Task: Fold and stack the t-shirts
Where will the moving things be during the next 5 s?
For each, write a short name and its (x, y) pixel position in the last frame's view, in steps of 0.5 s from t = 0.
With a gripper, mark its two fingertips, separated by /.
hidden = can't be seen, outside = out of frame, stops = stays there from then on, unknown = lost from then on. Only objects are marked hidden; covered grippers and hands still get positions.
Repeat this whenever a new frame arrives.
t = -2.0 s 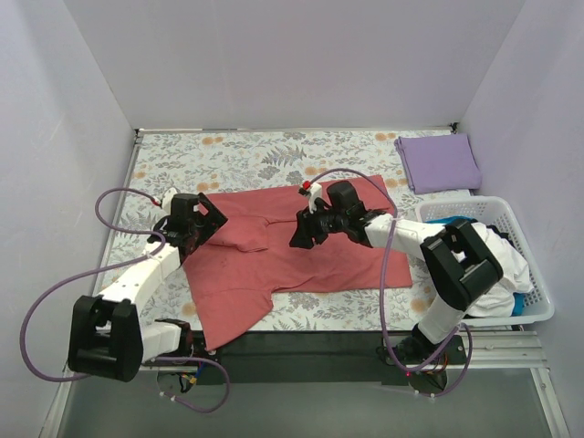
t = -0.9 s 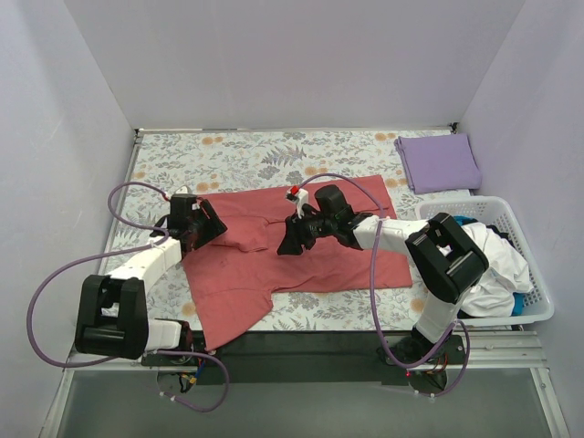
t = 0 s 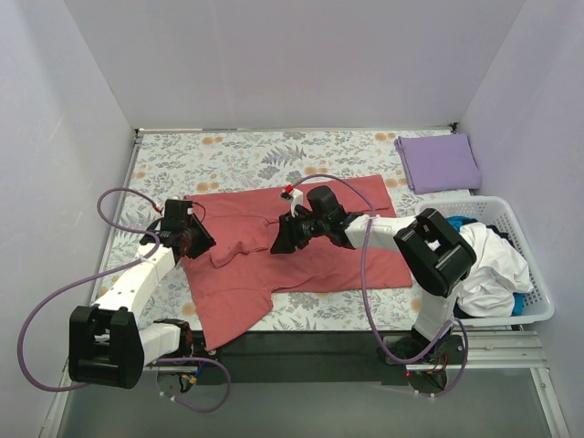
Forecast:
robot's left gripper: (207, 248)/(214, 243) (202, 259)/(217, 246) (209, 263)/(224, 250) (212, 261)/(223, 252) (216, 260)/(221, 255) (213, 254)/(215, 253) (206, 269)/(219, 257) (197, 209)/(208, 198) (188, 204)/(194, 196) (184, 201)/(195, 183) (182, 195)/(190, 183)
robot's right gripper: (270, 250)/(277, 246) (263, 248)/(271, 247) (262, 244)/(267, 243) (265, 244)/(265, 244) (264, 240)/(264, 240) (266, 241)/(266, 241) (272, 245)/(275, 245) (324, 191)/(333, 191) (352, 184)/(359, 187) (362, 178)/(369, 182) (362, 169)/(367, 171)

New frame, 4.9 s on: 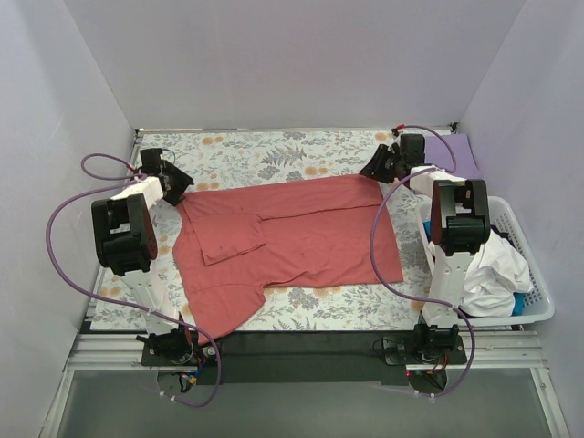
red t-shirt: (280, 245) (280, 245) (280, 237) (279, 228) (279, 220) (279, 220) (279, 220) (279, 220) (279, 220) (279, 221) (278, 216)
robot's left gripper: (183, 197)/(191, 184) (180, 197)/(189, 185) (184, 185)/(189, 178) (188, 171)/(197, 157) (163, 175)/(180, 152) (178, 259)/(193, 243) (185, 267)/(198, 255) (187, 263)/(191, 259) (186, 261)/(188, 259) (184, 261)/(186, 260) (180, 244)/(181, 242)
robot's right gripper: (361, 172)/(367, 175) (362, 174)/(366, 176) (366, 169)/(369, 171) (368, 152)/(374, 155) (364, 151)/(379, 153) (363, 232)/(380, 232) (366, 246)/(384, 246) (374, 252)/(392, 252) (385, 255)/(402, 256) (388, 256)/(393, 256) (394, 239)/(394, 239)

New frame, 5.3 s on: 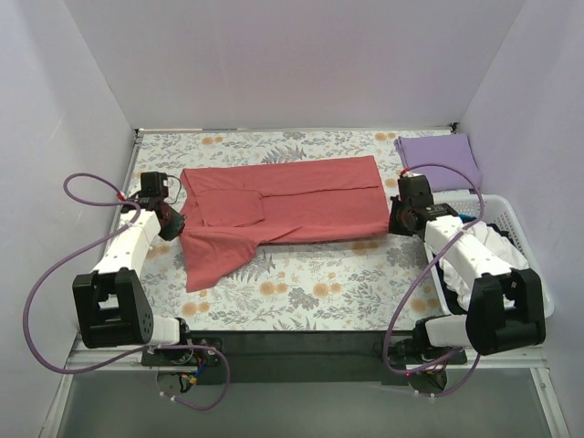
red t-shirt: (277, 210) (277, 202) (277, 200) (277, 200) (277, 200) (277, 200) (277, 200) (278, 198) (280, 196) stops
robot's left gripper: (177, 234)/(179, 232) (178, 220)/(180, 218) (180, 214)/(182, 213) (184, 211)/(186, 209) (171, 220)/(190, 198) (187, 270)/(207, 251) (201, 259)/(207, 253) (205, 227)/(207, 226) (211, 180)/(213, 178) (215, 158)/(217, 157) (218, 168)/(219, 166)
robot's right gripper: (395, 229)/(395, 229) (389, 206)/(389, 206) (387, 198)/(387, 198) (385, 203)/(385, 203) (358, 190)/(373, 191) (285, 235)/(295, 233) (253, 236)/(262, 235) (247, 232)/(254, 232) (274, 242)/(284, 240) (307, 237)/(319, 232) (339, 222)/(353, 219)

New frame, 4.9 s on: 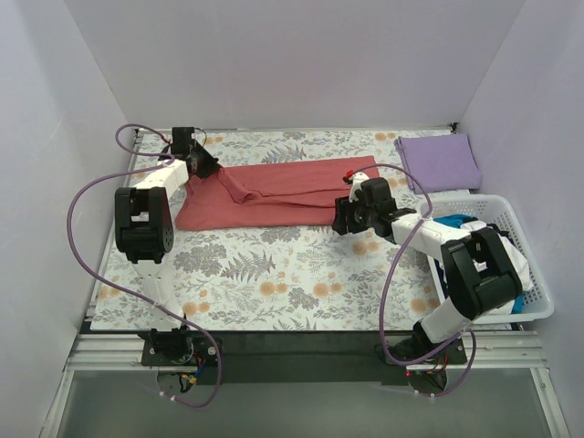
red t-shirt: (282, 194) (282, 194) (282, 194) (282, 194) (282, 194) (281, 201) (279, 217) stops
robot's left gripper: (219, 168)/(220, 166) (208, 172)/(221, 157) (188, 183)/(202, 165) (192, 223)/(207, 207) (199, 214)/(206, 206) (192, 231)/(198, 225) (175, 246)/(190, 227) (221, 224)/(236, 204) (244, 207)/(255, 194) (239, 198)/(257, 181) (217, 202)/(238, 180)
robot's right gripper: (333, 226)/(347, 222) (349, 207)/(358, 206) (350, 209)/(354, 209) (359, 179)/(365, 179) (365, 200)/(372, 201) (373, 221)/(380, 222) (366, 243)/(377, 244) (336, 235)/(348, 232) (335, 236)/(347, 233) (315, 224)/(326, 220) (303, 226)/(313, 221)

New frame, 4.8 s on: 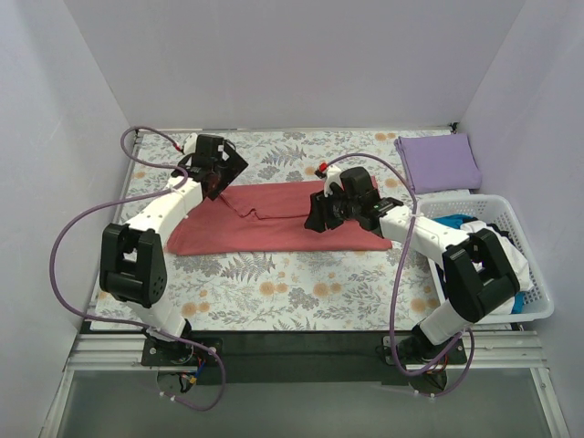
robot's left gripper: (222, 188)/(243, 166) (223, 212)/(243, 192) (230, 204)/(248, 186) (239, 189)/(255, 170) (233, 185)/(250, 164) (194, 240)/(213, 219) (184, 226)/(203, 209) (187, 183)/(208, 166) (212, 176)/(238, 160) (227, 202)/(252, 188) (247, 186)/(273, 176)
robot's right gripper: (305, 225)/(315, 219) (305, 232)/(315, 226) (308, 236)/(318, 230) (311, 236)/(321, 230) (321, 233)/(332, 228) (346, 236)/(358, 233) (341, 256)/(353, 252) (308, 291)/(319, 280) (320, 261)/(333, 248) (319, 267)/(330, 256) (286, 301)/(294, 289)

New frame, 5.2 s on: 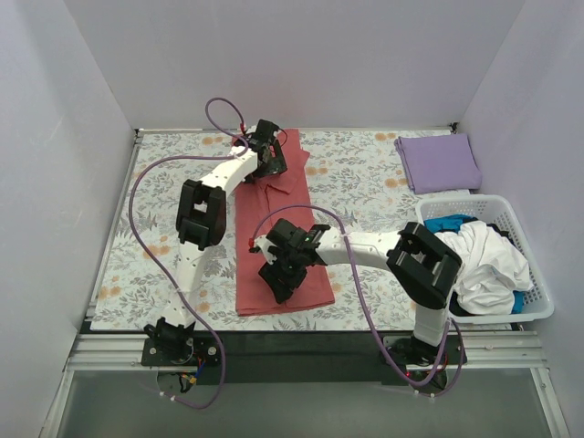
red t-shirt: (278, 226) (284, 221) (286, 217) (287, 214) (287, 214) (287, 214) (287, 214) (287, 218) (286, 228) (285, 211) (285, 197)
robot's left gripper: (254, 183)/(280, 174) (264, 176)/(289, 167) (269, 172)/(295, 161) (238, 199)/(267, 186) (223, 278)/(252, 267) (232, 288)/(257, 280) (237, 291)/(256, 286) (242, 294)/(253, 291) (249, 307)/(251, 306) (248, 260)/(250, 259) (246, 213)/(248, 213)
robot's right gripper: (278, 302)/(286, 291) (278, 299)/(287, 288) (294, 287)/(305, 276) (326, 282)/(341, 277) (327, 286)/(342, 283) (325, 292)/(337, 290) (329, 291)/(332, 291) (330, 291)/(331, 291) (332, 302)/(332, 302) (326, 246)/(326, 246) (324, 213)/(324, 213)

